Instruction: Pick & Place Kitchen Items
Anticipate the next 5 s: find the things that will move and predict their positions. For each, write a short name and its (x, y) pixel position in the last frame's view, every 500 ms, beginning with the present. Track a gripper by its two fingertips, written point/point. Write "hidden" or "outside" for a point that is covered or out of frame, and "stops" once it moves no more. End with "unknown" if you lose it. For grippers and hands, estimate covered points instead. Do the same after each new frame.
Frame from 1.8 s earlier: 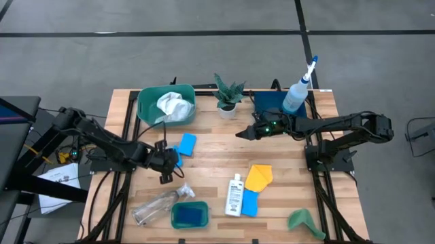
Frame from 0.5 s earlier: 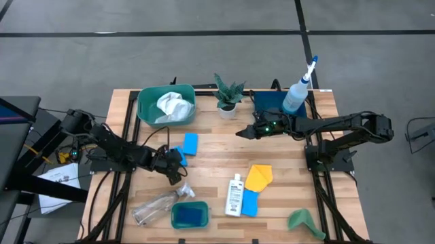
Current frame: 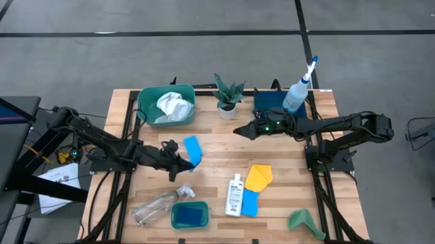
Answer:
blue sponge with dark scouring side: (194, 163) (203, 160) (212, 156) (217, 156) (218, 154) (218, 151) (218, 147) (217, 145) (217, 145) (217, 144) (208, 159)
robot's left gripper: (194, 166)/(194, 166) (198, 163)/(198, 163) (210, 157)/(210, 157) (212, 160)/(212, 160) (211, 149)/(211, 149) (213, 148)/(212, 148) (202, 139)/(202, 144) (198, 137)/(200, 139) (207, 142)/(209, 145) (211, 146)/(211, 147) (209, 159)/(209, 159)
robot's right gripper: (232, 132)/(234, 131) (236, 139)/(232, 133) (226, 145)/(222, 138) (223, 148)/(218, 142) (225, 152)/(219, 145) (224, 151)/(224, 150) (224, 153)/(224, 153) (221, 146)/(221, 146) (221, 147)/(221, 147) (221, 147)/(221, 147) (220, 144)/(219, 141)

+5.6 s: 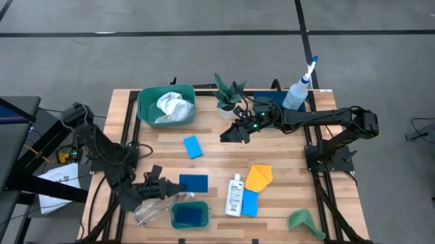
blue sponge with dark scouring side: (194, 183) (187, 209) (187, 212) (188, 215) stops
robot's left gripper: (188, 186)/(188, 186) (180, 211)/(180, 211) (180, 219)/(180, 219) (181, 220)/(181, 220) (182, 220)/(182, 220) (185, 217)/(186, 217) (185, 218)/(185, 218) (183, 224)/(185, 224) (185, 220)/(186, 219) (188, 216)/(189, 215) (184, 224)/(188, 223)

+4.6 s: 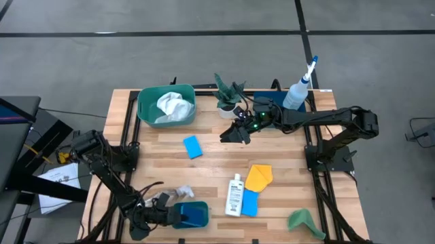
robot's left gripper: (187, 218)/(189, 218) (182, 226)/(187, 226) (175, 233)/(180, 233) (173, 229)/(177, 228) (181, 239)/(181, 240) (176, 242)/(176, 242) (179, 235)/(179, 235) (186, 235)/(186, 235) (184, 226)/(184, 226) (182, 209)/(182, 209) (181, 178)/(183, 191)
robot's right gripper: (220, 141)/(219, 137) (220, 140)/(219, 137) (220, 140)/(219, 136) (220, 139)/(218, 135) (220, 139)/(218, 135) (220, 138)/(219, 134) (220, 134)/(220, 130) stops

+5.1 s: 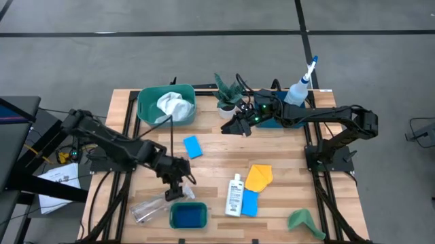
clear spray bottle: (160, 205) (160, 205) (160, 205) (160, 205) (160, 206) (158, 201) (167, 190) (184, 161) (202, 152) (213, 154) (213, 153)
robot's left gripper: (181, 182)/(182, 196) (177, 185)/(178, 195) (179, 187)/(181, 196) (179, 186)/(181, 195) (179, 188)/(181, 197) (179, 190)/(181, 193) (188, 176)/(189, 180) (192, 143)/(194, 147) (206, 136)/(208, 141) (217, 140)/(219, 146) (219, 141)/(220, 148)
robot's right gripper: (221, 132)/(220, 129) (222, 138)/(221, 134) (221, 137)/(221, 134) (221, 136)/(221, 133) (221, 136)/(221, 133) (221, 137)/(221, 133) (221, 136)/(221, 133) (220, 133)/(219, 129) (220, 128)/(217, 124) (221, 124)/(217, 121) (219, 121)/(216, 119)

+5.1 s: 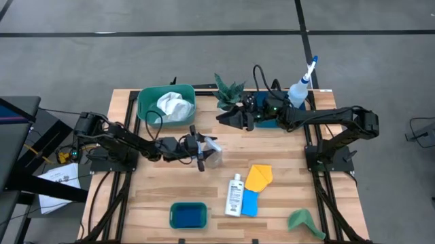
robot's left gripper: (218, 140)/(220, 148) (215, 134)/(219, 150) (204, 141)/(205, 158) (194, 143)/(192, 157) (187, 128)/(184, 142) (183, 116)/(180, 129) stops
robot's right gripper: (219, 121)/(216, 118) (220, 118)/(216, 115) (220, 117)/(216, 113) (219, 122)/(216, 117) (223, 119)/(228, 111) (214, 130)/(219, 124) (219, 125)/(227, 120) (215, 127)/(223, 121) (215, 131)/(224, 125) (213, 129)/(221, 123) (207, 136)/(215, 129)

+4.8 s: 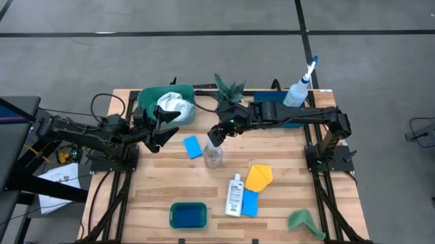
clear spray bottle: (213, 153) (213, 153) (213, 153) (213, 153) (213, 156) (237, 135) (256, 119) (271, 103) (278, 97) stops
robot's right gripper: (208, 134)/(216, 127) (208, 137)/(216, 130) (208, 143)/(216, 135) (211, 146)/(217, 140) (217, 140)/(219, 137) (239, 119)/(243, 117) (260, 100)/(264, 99) (278, 88)/(282, 87) (284, 79)/(287, 79) (280, 86)/(283, 86) (285, 80)/(288, 80)

